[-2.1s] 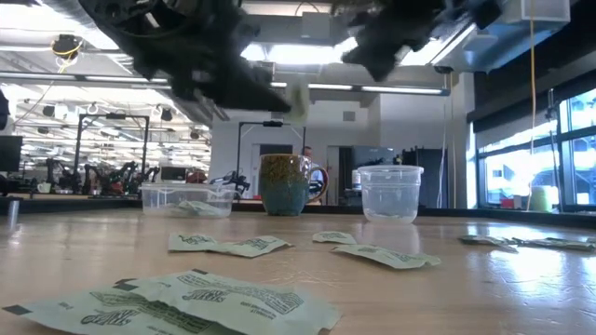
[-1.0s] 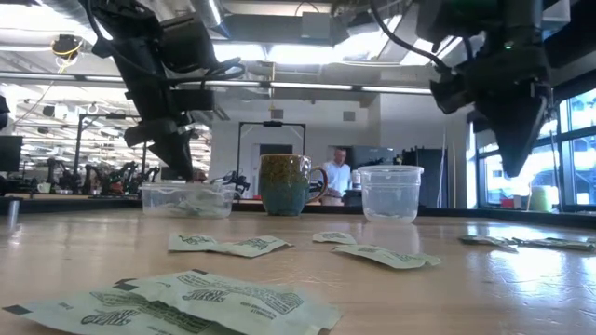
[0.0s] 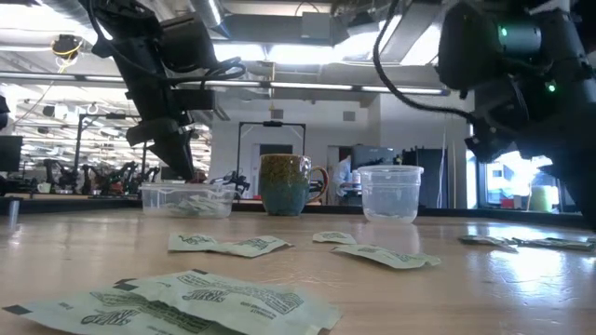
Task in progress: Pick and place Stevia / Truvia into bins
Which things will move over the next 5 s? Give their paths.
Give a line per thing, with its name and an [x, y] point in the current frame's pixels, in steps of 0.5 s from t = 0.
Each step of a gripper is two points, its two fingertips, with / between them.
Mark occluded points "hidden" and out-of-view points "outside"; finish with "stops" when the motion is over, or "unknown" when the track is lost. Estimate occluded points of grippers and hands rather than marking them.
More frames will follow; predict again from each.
green sweetener packet: hidden hidden [550, 200] [402, 95] [308, 30] [296, 26] [292, 27] [262, 35] [197, 138] [186, 188] [186, 201]
robot's left gripper: [190, 176]/[189, 178] [191, 176]/[190, 178] [196, 173]/[195, 174] [269, 89]/[264, 85] [283, 40]/[272, 35] [288, 11]/[278, 5] [285, 6]/[281, 4] [270, 47]/[269, 46] [194, 156]/[194, 156] [184, 175]/[184, 176] [184, 178]/[182, 179]
robot's right gripper: outside outside [556, 205]/[556, 205] [349, 58]/[348, 59] outside outside outside [302, 9]/[300, 21] [412, 96]/[414, 113] [447, 137]/[452, 147] [497, 154]/[509, 159]

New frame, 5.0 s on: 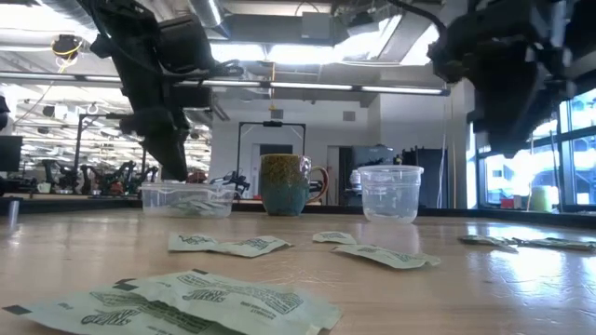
green sweetener packet: [555, 244] [555, 244] [555, 244] [555, 243] [554, 240] [549, 242] [544, 243] [542, 243] [545, 240] [544, 166] [421, 135]
robot's left gripper: [184, 178]/[182, 179] [200, 164]/[196, 163] [204, 157]/[200, 155] [212, 147]/[209, 144] stops
robot's right gripper: [497, 154]/[509, 159] outside outside outside [594, 256]/[593, 250] [589, 244]/[591, 240] [581, 243]/[586, 241] [575, 251]/[581, 250] [580, 252]/[580, 251] [555, 168]/[555, 168] [426, 134]/[426, 134]

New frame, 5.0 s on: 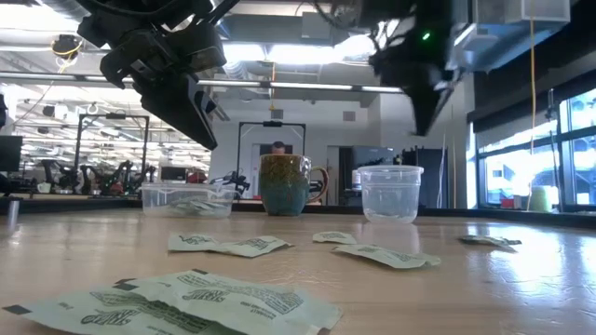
green sweetener packet: [413, 133] [389, 163] [389, 178] [389, 201] [389, 214] stops
green sweetener packet: [489, 241] [489, 241] [489, 241] [489, 241] [489, 241] [489, 241] [489, 241] [486, 237] [485, 223] [444, 135] [407, 116]
robot's right gripper: [421, 136]/[421, 136] [403, 166]/[403, 166] [396, 171]/[397, 171] [398, 163]/[403, 162] [419, 146]/[423, 147] [437, 184]/[440, 185] [457, 220]/[457, 220] [462, 242]/[462, 241] [461, 241]/[461, 241] [425, 131]/[425, 131] [396, 107]/[397, 107]

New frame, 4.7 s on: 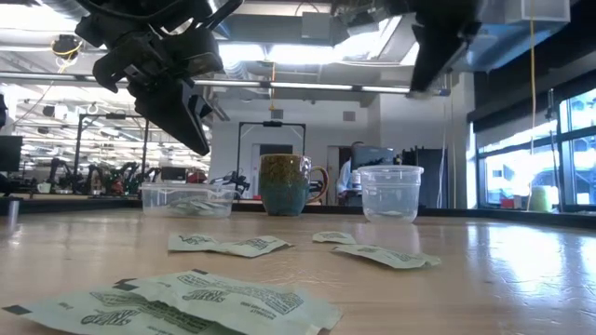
green sweetener packet: [423, 94] [400, 127] [392, 165] [389, 194] [387, 211] stops
robot's right gripper: [413, 99]/[413, 99] [389, 123]/[390, 122] [389, 164]/[389, 164] [388, 172]/[392, 171] [446, 135]/[450, 136] outside outside outside outside outside outside

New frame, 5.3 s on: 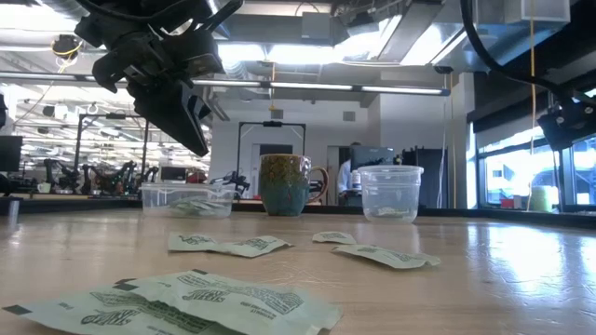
robot's left gripper: [204, 152]/[202, 151] [204, 152]/[202, 151] [204, 152]/[202, 151] [207, 150]/[205, 148] [249, 55]/[241, 47] outside outside outside outside outside outside
robot's right gripper: outside outside outside outside [388, 2]/[387, 6] outside outside outside outside stops

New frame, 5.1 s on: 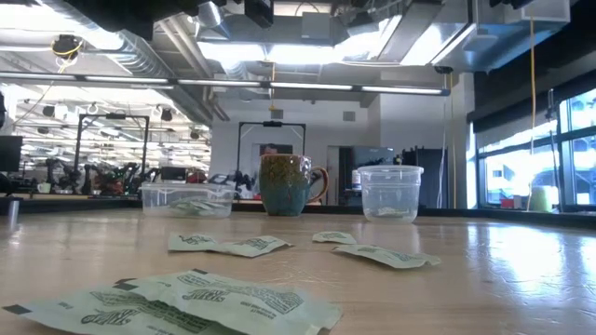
green sweetener packet: [199, 205] [199, 205] [199, 205] [199, 205] [196, 205] [187, 207] stops
green sweetener packet: [186, 201] [186, 201] [186, 201] [186, 201] [183, 202] [174, 203] stops
green sweetener packet: hidden hidden hidden hidden [197, 185] [190, 195] [183, 200] stops
clear rectangular plastic bin: [188, 200] [188, 200] [188, 200] [188, 200] [185, 200] [176, 200] stops
robot's left gripper: outside outside [278, 80]/[278, 80] [197, 154]/[197, 154] [185, 184]/[185, 184] [188, 180]/[185, 186] [192, 164]/[188, 169] [219, 141]/[215, 139] stops
robot's right gripper: outside outside outside outside outside outside [515, 80]/[510, 110] outside outside outside outside

